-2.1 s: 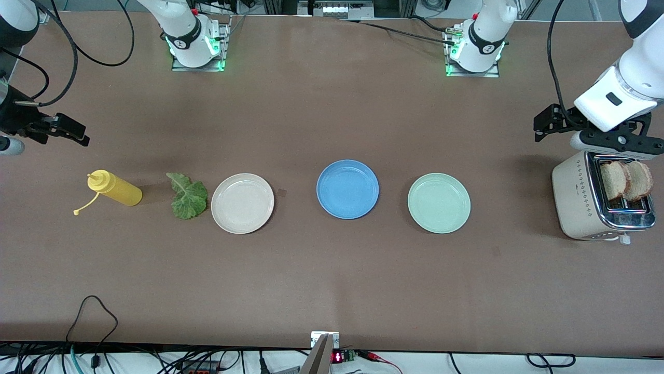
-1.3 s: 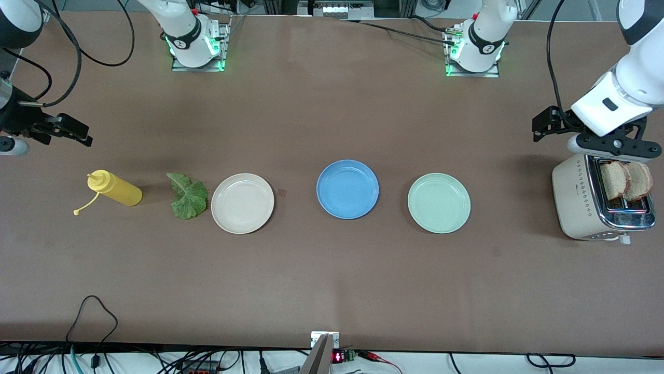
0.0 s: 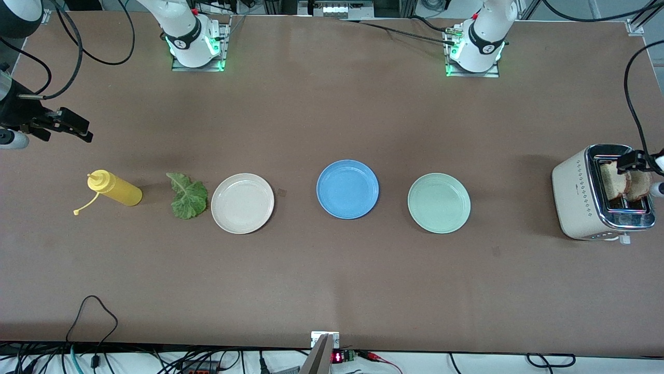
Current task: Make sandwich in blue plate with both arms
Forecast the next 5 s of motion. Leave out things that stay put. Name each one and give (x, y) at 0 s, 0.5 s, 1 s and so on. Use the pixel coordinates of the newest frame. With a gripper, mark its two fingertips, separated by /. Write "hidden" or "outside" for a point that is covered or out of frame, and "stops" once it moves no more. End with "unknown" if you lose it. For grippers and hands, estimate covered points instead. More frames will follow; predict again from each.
bread slice: (615, 181) (615, 181) (615, 181) (604, 180) (577, 179) (523, 172) (424, 161) (368, 167) (351, 179) (346, 186) (347, 188)
robot's left gripper: (620, 171)/outside (622, 182)/(657, 190) (612, 182)/(634, 187) (623, 182)/(626, 182) (630, 179)/(634, 181) (537, 167)/(540, 169) (428, 153)/(430, 155) (362, 165)/(363, 166) (355, 181)/(356, 182) (352, 181)/(360, 187) (391, 180)/(411, 199)
robot's right gripper: (49, 138)/(89, 139) (49, 138)/(88, 139) (60, 134)/(99, 134) (55, 130)/(94, 131) (55, 129)/(94, 129) (61, 133)/(100, 133) (95, 162)/(131, 160) (146, 191)/(177, 187) (160, 202)/(188, 198) (168, 201)/(194, 194) (172, 200)/(195, 194)

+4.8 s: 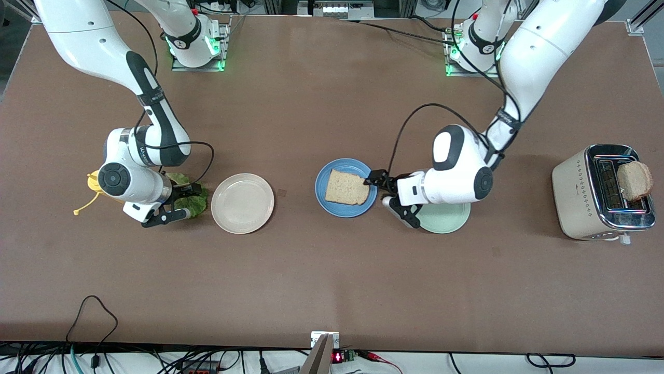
green lettuce leaf: (188, 196) (189, 197) (187, 201) (211, 204) (272, 203) (321, 199) (339, 195) (341, 193) (343, 192) (352, 189) (356, 188)
robot's left gripper: (364, 183)/(379, 196) (433, 178)/(454, 199) (495, 169)/(522, 186) (497, 164)/(525, 179) (500, 168)/(529, 183) (500, 169)/(530, 183) (509, 170)/(540, 183) (515, 171)/(546, 184) (515, 170)/(546, 183) (516, 170)/(547, 184) (531, 175)/(563, 192)
robot's right gripper: (169, 201)/(195, 194) (177, 200)/(197, 194) (186, 198)/(189, 198) (190, 209)/(193, 208) (267, 209)/(269, 207) (319, 202)/(319, 199) (340, 195)/(341, 193) (342, 193)/(342, 191) (343, 200)/(345, 189) (342, 208)/(351, 182) (327, 208)/(340, 181)

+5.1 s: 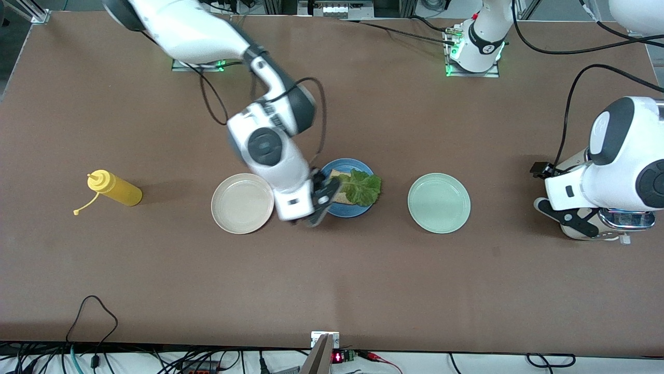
yellow squeeze bottle: (115, 188) (115, 188) (115, 188) (115, 188) (115, 188) (115, 188) (115, 188) (115, 188) (115, 188) (114, 190) (95, 197)
robot's left gripper: (537, 174)/(570, 192) (551, 178)/(591, 191) (549, 181)/(590, 187) (547, 181)/(586, 186) (556, 190)/(594, 195) (556, 191)/(594, 195) (560, 192)/(598, 197) (551, 206)/(590, 211) (551, 200)/(590, 206) stops
robot's right gripper: (301, 218)/(319, 192) (158, 248)/(188, 230) (73, 210)/(105, 190) (39, 198)/(57, 170) (51, 184)/(61, 153) (73, 181)/(79, 152) (79, 185)/(86, 156) (95, 191)/(101, 163) (107, 201)/(114, 173) (119, 202)/(125, 181) (109, 207)/(114, 190)

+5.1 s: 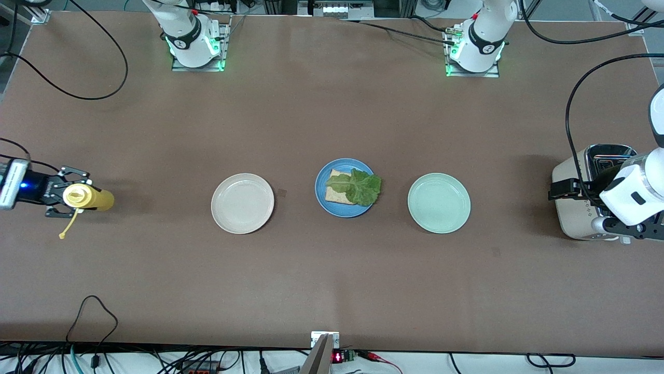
yellow squeeze bottle: (88, 198) (127, 213) (199, 218) (253, 213) (281, 210) (299, 207) (306, 203) (310, 199) (301, 198) (265, 205) (184, 232)
robot's left gripper: (550, 196)/(589, 202) (551, 195)/(590, 200) (551, 195)/(589, 200) (550, 192)/(588, 197) (552, 191)/(590, 196) (553, 191)/(591, 196) (553, 191)/(592, 196) (556, 192)/(594, 196) (574, 189)/(616, 192) (597, 186)/(640, 186) (637, 177)/outside
robot's right gripper: (98, 208)/(104, 191) (134, 229)/(139, 212) (202, 232)/(206, 215) (264, 223)/(266, 208) (283, 222)/(284, 208) (301, 218)/(301, 205) (307, 216)/(306, 203) (312, 210)/(311, 198) (308, 206)/(307, 194) (262, 218)/(265, 203) (179, 244)/(186, 226)

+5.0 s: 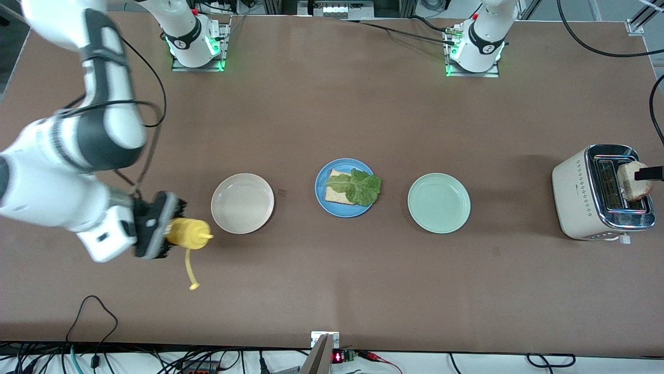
bread slice: (635, 181) (638, 180) (640, 179) (633, 175) (555, 158) (455, 148) (391, 165) (347, 178) (341, 184) stops
yellow squeeze bottle: (185, 233) (165, 223) (146, 214) (129, 204) (129, 195) stops
robot's left gripper: (637, 177)/outside (631, 177)/(658, 179) (640, 178)/(645, 179) (650, 165)/(655, 166) (572, 148)/(576, 149) (462, 144)/(465, 145) (383, 158)/(385, 158) (358, 175)/(360, 175) (354, 178)/(357, 179) (371, 177)/(386, 181) (410, 171)/(435, 184)
robot's right gripper: (181, 244)/(188, 225) (137, 255)/(145, 237) (124, 237)/(130, 220) (137, 213)/(143, 198) (137, 205)/(143, 191) (139, 204)/(145, 190) (126, 208)/(138, 181) (96, 203)/(106, 175) (65, 199)/(76, 167) (76, 213)/(99, 185) (83, 205)/(115, 191)

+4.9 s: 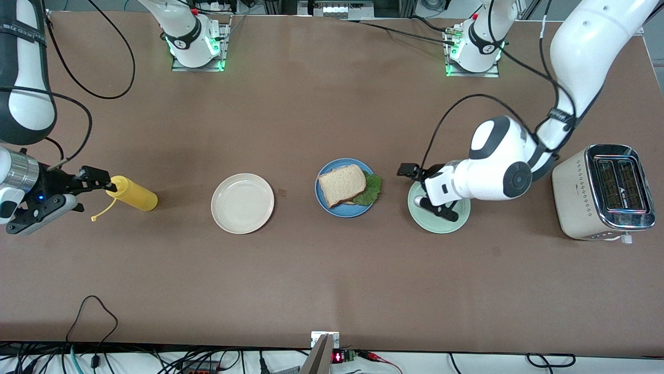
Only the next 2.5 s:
robot's left gripper: (399, 172)/(422, 184) (476, 163)/(508, 175) (523, 148)/(565, 158) (522, 149)/(565, 154) (545, 130)/(589, 132) (542, 122)/(585, 123)
robot's right gripper: (83, 208)/(114, 190) (81, 186)/(117, 182) (14, 154)/(54, 157) (26, 139)/(64, 143) (25, 127)/(64, 131) (27, 127)/(65, 131)

